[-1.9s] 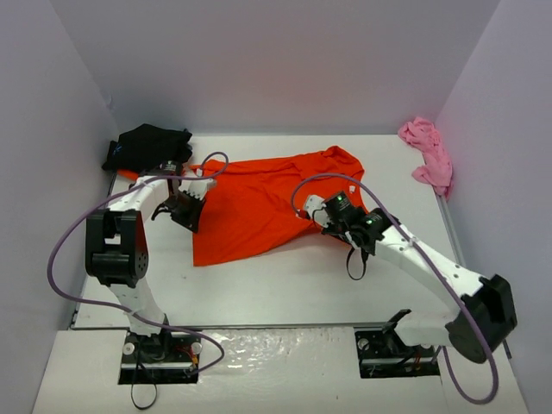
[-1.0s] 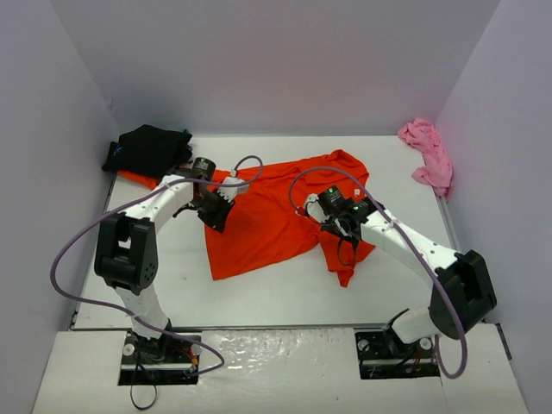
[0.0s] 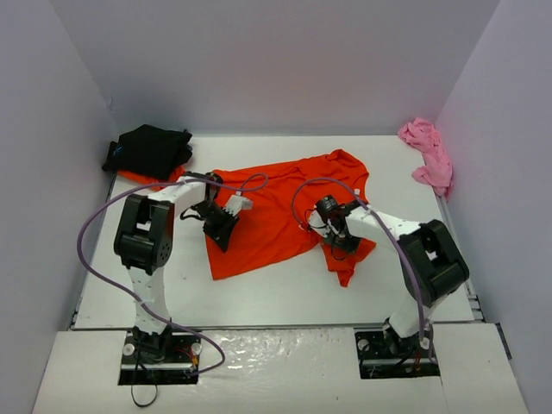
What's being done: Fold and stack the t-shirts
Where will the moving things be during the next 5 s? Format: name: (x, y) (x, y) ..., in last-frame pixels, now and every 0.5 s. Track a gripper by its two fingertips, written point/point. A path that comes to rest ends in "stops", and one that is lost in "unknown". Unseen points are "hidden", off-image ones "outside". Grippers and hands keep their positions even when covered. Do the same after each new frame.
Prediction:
orange t-shirt: (280, 215) (280, 218) (273, 224) (266, 229) stops
folded black t-shirt: (148, 149) (148, 149) (148, 149) (148, 149) (148, 149) (148, 149) (147, 149) (138, 150) (129, 151) stops
folded orange t-shirt: (150, 174) (150, 174) (150, 174) (150, 174) (150, 174) (150, 174) (150, 174) (141, 175) (133, 175) stops
left gripper: (223, 251)/(226, 250) (218, 261)/(222, 260) (203, 249)/(207, 248) (187, 236)/(192, 235) (182, 216)/(186, 215) (182, 188)/(186, 187) (185, 174)/(189, 173) (172, 171)/(176, 170) (159, 174)/(164, 173) (190, 157)/(195, 155) (207, 159)/(212, 158)
right gripper: (335, 244)/(353, 252) (338, 246)/(357, 253) (341, 227)/(356, 235) (343, 206)/(356, 215) (338, 196)/(350, 207) (326, 191)/(339, 204) (302, 203)/(326, 216) (292, 210)/(321, 222) (292, 211)/(321, 223) (293, 217)/(320, 227) (304, 223)/(326, 231)

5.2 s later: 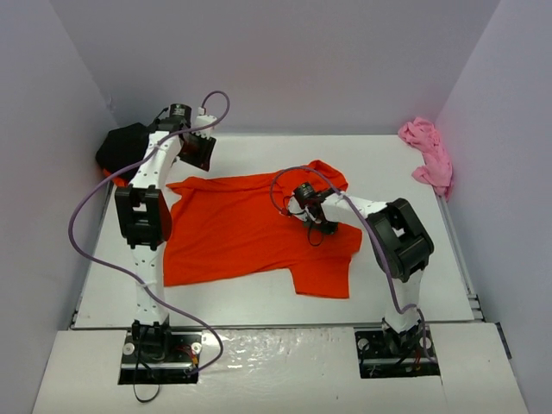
orange t-shirt: (263, 231) (285, 235) stops
left gripper: (204, 170)/(209, 170) (205, 173)/(210, 173) (207, 180)/(213, 177) (203, 183)/(213, 174) (200, 184)/(211, 177) (201, 185)/(210, 182) (203, 184)/(206, 183) (198, 186)/(202, 185) (191, 191)/(197, 187) stops
right gripper: (311, 225)/(332, 233) (337, 229)/(357, 236) (317, 197)/(333, 210) (310, 196)/(330, 212) (302, 198)/(324, 211) (296, 197)/(317, 208) (295, 198)/(315, 208) (297, 196)/(315, 207) (299, 195)/(315, 206) stops

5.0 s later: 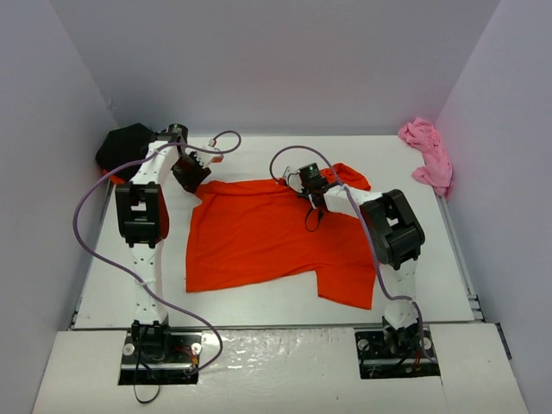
orange t-shirt: (285, 235) (285, 235) (283, 229) (276, 214) (277, 217) (279, 225) (279, 229) stops
left gripper: (191, 193)/(199, 186) (192, 192)/(195, 190) (188, 177)/(191, 175) (184, 150)/(188, 147) (185, 164)/(190, 161) (186, 179)/(190, 177) (181, 188)/(187, 183) (173, 206)/(184, 195) (179, 189)/(185, 187) (203, 186)/(207, 186) (207, 192)/(210, 191)
right gripper: (301, 196)/(315, 205) (305, 197)/(310, 200) (310, 187)/(315, 190) (317, 171)/(321, 173) (323, 171)/(327, 174) (328, 180)/(333, 183) (318, 205)/(328, 209) (314, 209)/(340, 218) (317, 181)/(335, 191) (324, 182)/(337, 191) (334, 180)/(343, 185)

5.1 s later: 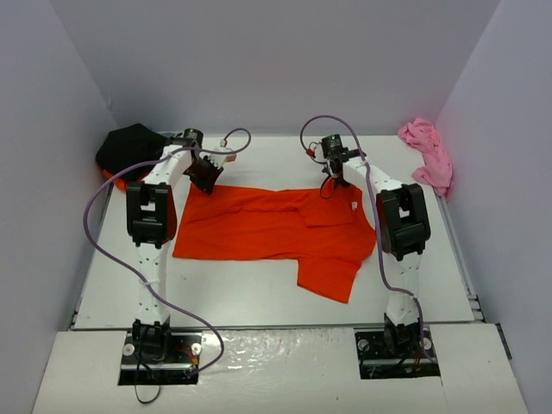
orange t-shirt: (279, 231) (279, 231) (279, 230) (277, 230) (274, 229) (270, 228) stops
left gripper: (207, 193)/(210, 192) (208, 193)/(211, 192) (208, 191)/(212, 190) (205, 192)/(208, 191) (199, 193)/(202, 192) (196, 194)/(200, 193) (198, 209)/(208, 186) (183, 237)/(199, 217) (167, 268)/(189, 249) (163, 264)/(187, 250) (160, 257)/(183, 247)
right gripper: (336, 180)/(344, 185) (336, 176)/(341, 178) (333, 181)/(338, 181) (338, 187)/(344, 187) (347, 191)/(355, 191) (350, 187)/(357, 186) (312, 190)/(337, 210) (307, 225)/(335, 240) (302, 263)/(333, 273) (293, 288)/(328, 293) (287, 295)/(323, 297)

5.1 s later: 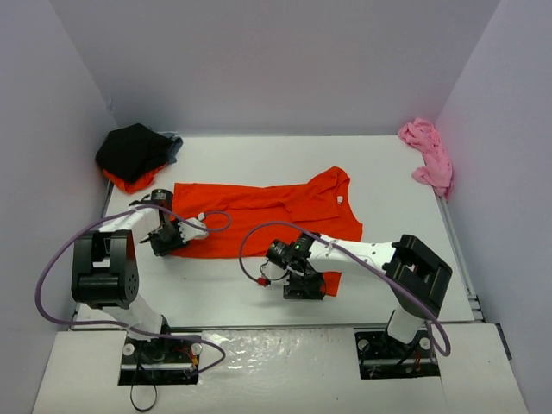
orange t-shirt: (268, 227) (268, 227) (268, 225) (268, 223) (269, 215) (271, 207) (267, 200) stops
left gripper: (160, 255)/(182, 246) (158, 253)/(177, 245) (157, 251)/(162, 249) (158, 256)/(162, 253) (158, 236)/(162, 233) (156, 214)/(161, 210) (156, 191)/(161, 187) (162, 186)/(172, 173) (169, 186)/(183, 161) (169, 170)/(182, 156) (197, 179)/(203, 179)
right gripper: (285, 296)/(322, 298) (278, 296)/(313, 297) (282, 287)/(309, 286) (299, 278)/(305, 279) (306, 239)/(310, 240) (308, 200)/(312, 201) (305, 192)/(310, 193) (309, 184)/(319, 185) (314, 177)/(331, 179) (310, 182)/(324, 185) (306, 197)/(318, 201)

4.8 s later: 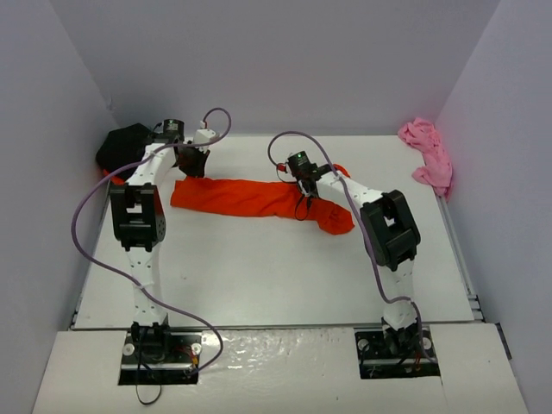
orange t-shirt: (270, 199) (270, 199) (270, 201) (276, 199) (293, 198) (293, 198) (293, 198) (294, 196) (295, 195) (290, 192) (285, 195)
left gripper: (196, 178)/(203, 177) (198, 183)/(205, 182) (196, 190)/(201, 189) (185, 192)/(189, 191) (171, 187)/(175, 186) (192, 166)/(198, 162) (217, 191)/(223, 189) (218, 198)/(223, 197) (218, 204)/(223, 202) (217, 216)/(222, 214) (216, 241)/(222, 239)
right gripper: (304, 195)/(316, 198) (309, 202)/(322, 206) (318, 203)/(328, 204) (327, 198)/(337, 199) (340, 193)/(348, 195) (329, 179)/(336, 181) (330, 186)/(336, 187) (330, 188)/(337, 189) (330, 190)/(339, 190) (325, 185)/(335, 185) (311, 177)/(321, 179)

